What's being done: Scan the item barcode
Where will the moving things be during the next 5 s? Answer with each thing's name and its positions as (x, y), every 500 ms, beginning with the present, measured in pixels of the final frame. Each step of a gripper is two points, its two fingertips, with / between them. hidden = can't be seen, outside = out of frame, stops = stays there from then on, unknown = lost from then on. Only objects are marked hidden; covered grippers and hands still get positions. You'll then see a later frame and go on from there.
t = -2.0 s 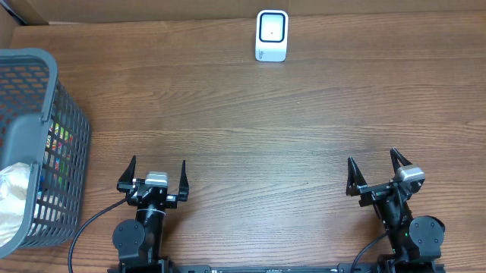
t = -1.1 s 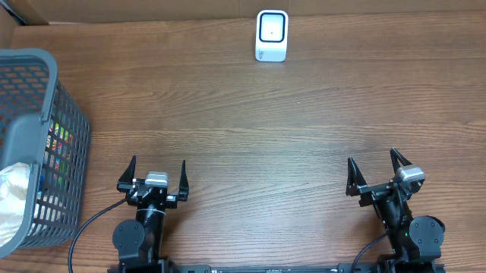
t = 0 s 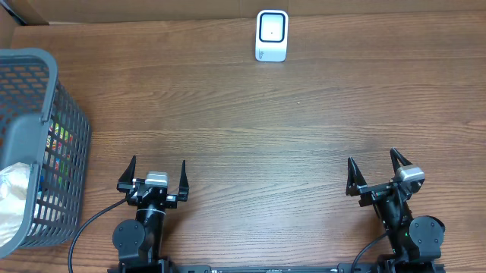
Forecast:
robot's left gripper: (138, 158)/(179, 162) (138, 158)/(180, 162) (143, 157)/(185, 164) (144, 153)/(187, 163) (135, 114)/(181, 128) (143, 84)/(185, 95) (117, 84)/(160, 76) outside/(4, 159) outside/(1, 168) (4, 210)/(22, 181) (25, 209)/(29, 202)
robot's right gripper: (350, 159)/(389, 150) (350, 159)/(389, 150) (351, 158)/(391, 148) (351, 157)/(393, 144) (362, 121)/(409, 107) (345, 48)/(387, 37) (330, 74)/(364, 65) (329, 75)/(363, 67) (329, 77)/(363, 69) (328, 81)/(360, 73) (328, 81)/(360, 73)

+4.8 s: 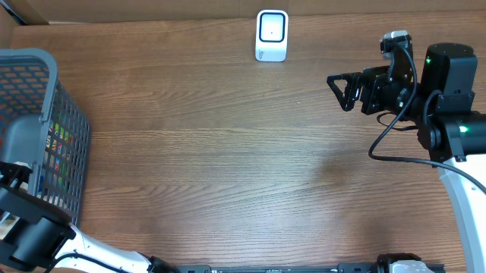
cream and brown snack pouch: (15, 199) (16, 192) (17, 190) (17, 190) (17, 190) (19, 190) (54, 119) (130, 95) (230, 148) (238, 143) (238, 143)
robot's left gripper: (12, 217)/(30, 188) (26, 199)/(26, 198) outside/(4, 162) (21, 213)/(44, 183) (18, 218)/(42, 186) (35, 208)/(35, 207) outside (157, 88)/(157, 88) (230, 146)/(230, 146) (194, 111)/(232, 107) outside/(33, 118)

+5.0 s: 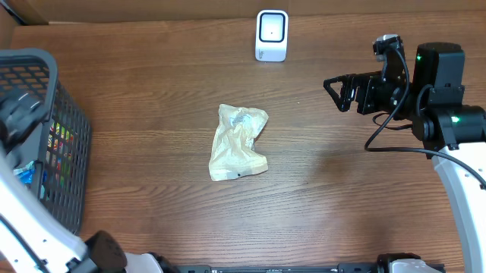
green Haribo candy bag: (56, 150) (56, 150) (56, 151) (56, 152) (58, 153) (61, 152) (55, 143) (5, 102) (100, 102) (157, 118) (188, 143)
robot's left gripper: outside/(33, 118) (20, 184)/(43, 149) (57, 183)/(67, 167) (30, 154)/(30, 154) (38, 166)/(63, 137) (56, 177)/(78, 158) (58, 154)/(58, 154) outside (74, 99)/(74, 98) (195, 146)/(196, 146) (158, 151)/(194, 140)

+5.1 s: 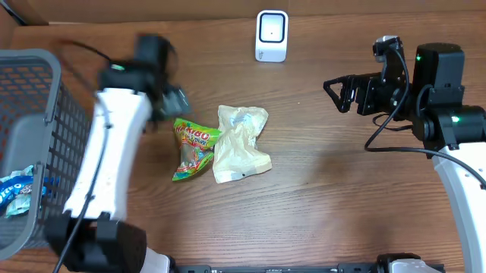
blue Oreo pack: (21, 188) (21, 188) (21, 188) (24, 188) (23, 182) (35, 131) (100, 125) (153, 123) (160, 133) (167, 143) (167, 143)
light teal packet: (20, 191) (20, 191) (20, 191) hidden hidden (51, 134) (116, 123) (166, 120) (153, 154) (140, 187) (140, 187)
robot's left gripper: (136, 122)/(174, 107) outside/(28, 125) (16, 221)/(29, 182) (26, 214)/(39, 178) (53, 188)/(54, 186) (7, 111)/(8, 109) (109, 72)/(111, 71) (160, 128)/(162, 127) (149, 153)/(167, 147) (169, 113)/(189, 107) (133, 84)/(182, 72)
robot's right gripper: (324, 86)/(356, 80) (324, 86)/(356, 80) (324, 86)/(356, 81) (324, 86)/(356, 81) (324, 87)/(356, 81) (324, 87)/(356, 81) (324, 87)/(355, 82) (324, 90)/(355, 85) (324, 90)/(355, 85) (322, 90)/(352, 84) (276, 118)/(301, 115)

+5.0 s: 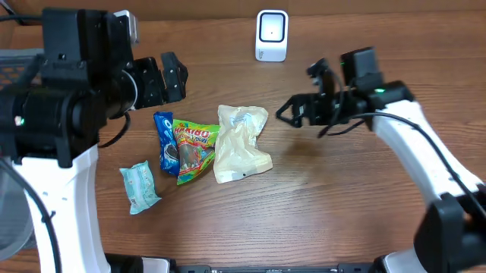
cream and brown snack pouch: (241, 144) (241, 144) (240, 137) (252, 135) (272, 135) (293, 136) (297, 136) (308, 130) (330, 111) (333, 112) (334, 111)
robot's left gripper: (133, 84)/(182, 72) (135, 83)/(183, 72) (135, 83)/(183, 72) (107, 73)/(155, 55) (75, 80)/(123, 58) stops
robot's right gripper: (276, 118)/(301, 115) (239, 141)/(263, 142) (241, 133)/(250, 135) (278, 124)/(278, 124) (330, 115)/(330, 115) (293, 130)/(294, 130) (266, 146)/(289, 128) (281, 141)/(299, 124) (308, 121)/(308, 121) (285, 106)/(301, 91) (304, 121)/(325, 101)

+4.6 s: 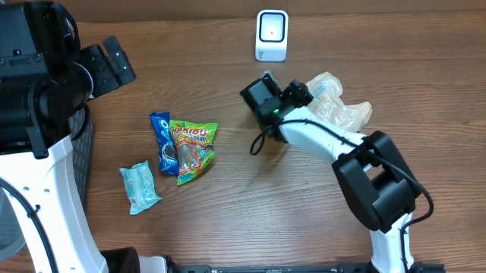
cream and brown snack pouch: (333, 112) (335, 111) (336, 109) (336, 111) (336, 112) (297, 148) (288, 143) (280, 137) (285, 134) (298, 133) (301, 136)
robot's right gripper: (290, 106)/(307, 89) (309, 120)/(332, 102) (319, 118)/(338, 107) (328, 118)/(332, 116) (326, 120)/(329, 119) (280, 150)/(282, 151) (254, 121)/(254, 122) (273, 134)/(275, 135) (304, 121)/(333, 120) (304, 105)/(304, 105) (300, 131)/(302, 131)

